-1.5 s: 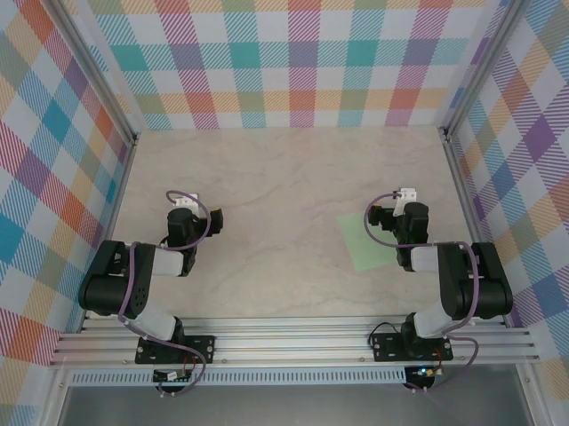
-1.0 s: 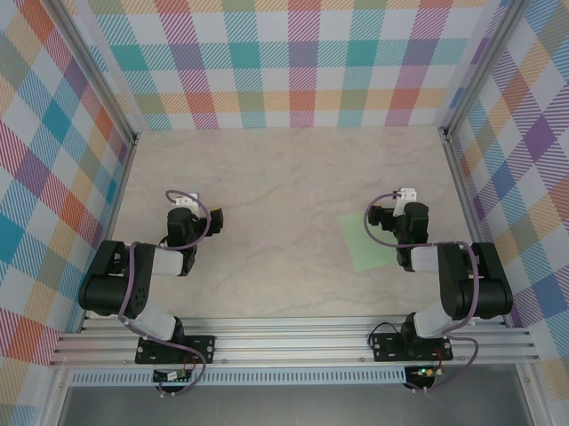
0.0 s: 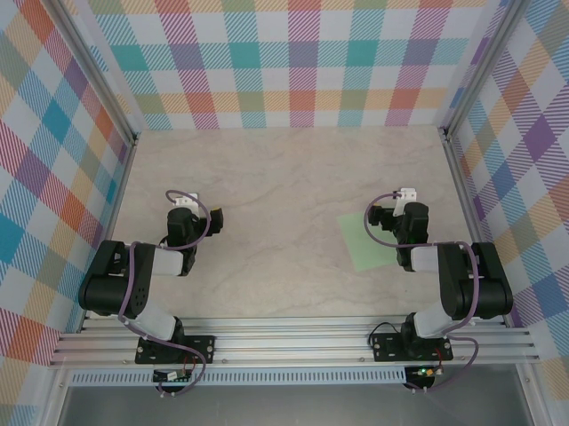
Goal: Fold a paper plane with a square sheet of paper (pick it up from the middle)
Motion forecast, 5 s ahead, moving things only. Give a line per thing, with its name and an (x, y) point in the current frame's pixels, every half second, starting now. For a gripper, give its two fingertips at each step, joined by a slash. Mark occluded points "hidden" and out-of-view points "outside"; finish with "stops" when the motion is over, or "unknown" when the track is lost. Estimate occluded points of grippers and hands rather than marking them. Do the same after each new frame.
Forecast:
light green paper sheet: (377, 236) (377, 236) (377, 236) (377, 236) (372, 235) (351, 232) (332, 233) (332, 233) (329, 237) (325, 242) (325, 242)
robot's left gripper: (185, 211)/(215, 209) (183, 205)/(213, 205) (157, 208)/(186, 194) (188, 233)/(212, 219) (196, 236)/(219, 223) (199, 238)/(221, 225) (235, 250)/(259, 243) (250, 248)/(274, 242) stops
robot's right gripper: (376, 204)/(405, 204) (373, 205)/(402, 204) (368, 189)/(395, 197) (354, 219)/(376, 232) (350, 231)/(371, 246) (318, 233)/(341, 243) (307, 230)/(335, 229) (314, 239)/(340, 229) (314, 238)/(341, 234) (308, 245)/(337, 241) (305, 244)/(334, 239)

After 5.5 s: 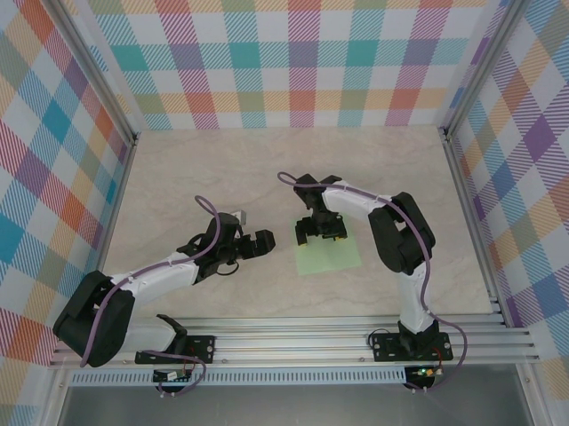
light green paper sheet: (325, 242) (327, 243) (305, 234) (308, 245) (312, 248) (315, 249) stops
robot's left gripper: (247, 246)/(272, 240) (247, 245)/(272, 239) (242, 239)/(267, 233) (246, 242)/(271, 237) (249, 246)/(274, 241) (250, 246)/(275, 241) (251, 245)/(276, 240) (252, 245)/(277, 240) (253, 245)/(278, 240) (271, 244)/(281, 242) (303, 249)/(303, 249)
robot's right gripper: (306, 244)/(333, 240) (314, 244)/(327, 242) (302, 231)/(311, 231) (306, 241)/(319, 246) (315, 245)/(332, 249) (316, 248)/(335, 252) stops

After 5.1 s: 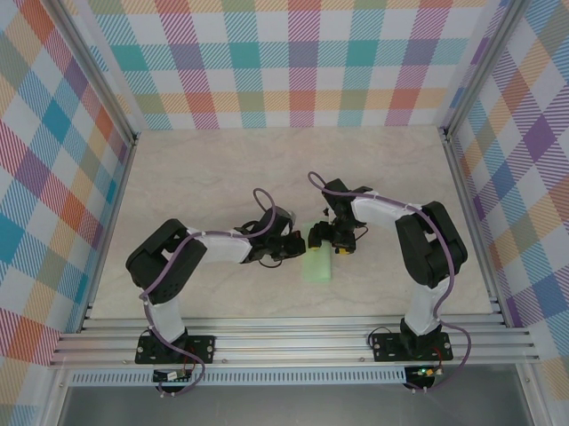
robot's right gripper: (315, 249)/(337, 252) (315, 249)/(337, 252) (314, 247)/(337, 251) (320, 236)/(325, 237) (322, 249)/(324, 250) (324, 254)/(327, 255) (323, 253)/(326, 255) (326, 266)/(329, 268) (326, 268)/(329, 270) (327, 272)/(331, 274) (329, 279)/(332, 280)

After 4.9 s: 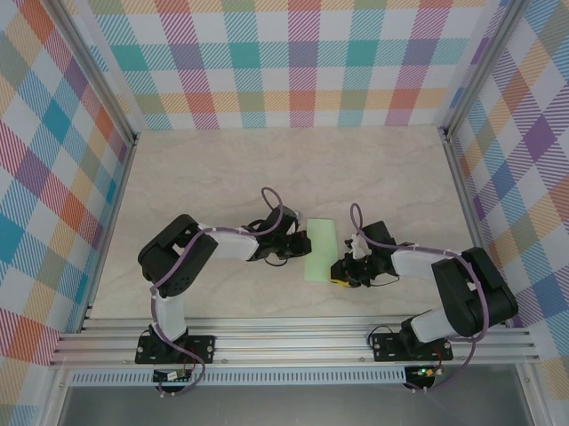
robot's right gripper: (328, 278)/(332, 281) (330, 278)/(333, 280) (326, 256)/(330, 257) (326, 248)/(329, 250) (328, 248)/(332, 249) (330, 236)/(333, 238) (331, 239)/(334, 241) (330, 231)/(333, 233) (330, 217)/(334, 219) (331, 221)/(335, 224) (330, 216)/(334, 219)

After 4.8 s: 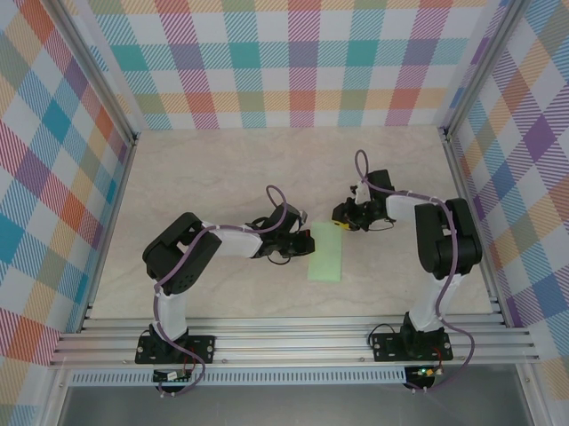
robot's left gripper: (314, 249)/(314, 249) (314, 249)/(314, 249) (314, 249)/(314, 249) (314, 249)/(314, 249) (314, 249)/(314, 249) (314, 249)/(314, 249) (314, 249)/(314, 249) (314, 249)/(314, 249) (313, 250)/(313, 250) (298, 251)/(300, 250) (290, 254)/(293, 253)
robot's right gripper: (331, 219)/(335, 222) (331, 226)/(335, 229) (331, 219)/(335, 222) (332, 221)/(336, 224) (332, 233)/(336, 237) (332, 246)/(337, 249) (330, 264)/(335, 267) (328, 268)/(334, 271) (334, 270)/(343, 274) (331, 256)/(343, 261) (326, 254)/(332, 257)

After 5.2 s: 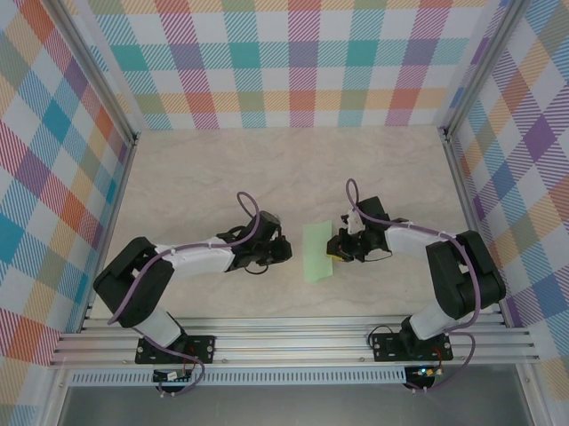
light green paper sheet: (317, 251) (305, 231) (292, 229) (300, 241) (300, 241) (300, 241) (300, 241) (299, 240) (299, 237) stops
robot's left gripper: (287, 253)/(289, 252) (265, 248)/(269, 246) (253, 248)/(258, 246) (253, 250)/(259, 247) (247, 250)/(253, 247) (237, 252)/(243, 248) (234, 255)/(240, 252) stops
robot's right gripper: (325, 253)/(327, 254) (309, 231)/(310, 232) (297, 229)/(299, 230) (309, 246)/(320, 251) (311, 248)/(328, 239) (299, 277)/(305, 257) (301, 278)/(304, 258) (301, 277)/(303, 263) (300, 274)/(303, 261) (301, 258)/(304, 248) (301, 253)/(301, 252)

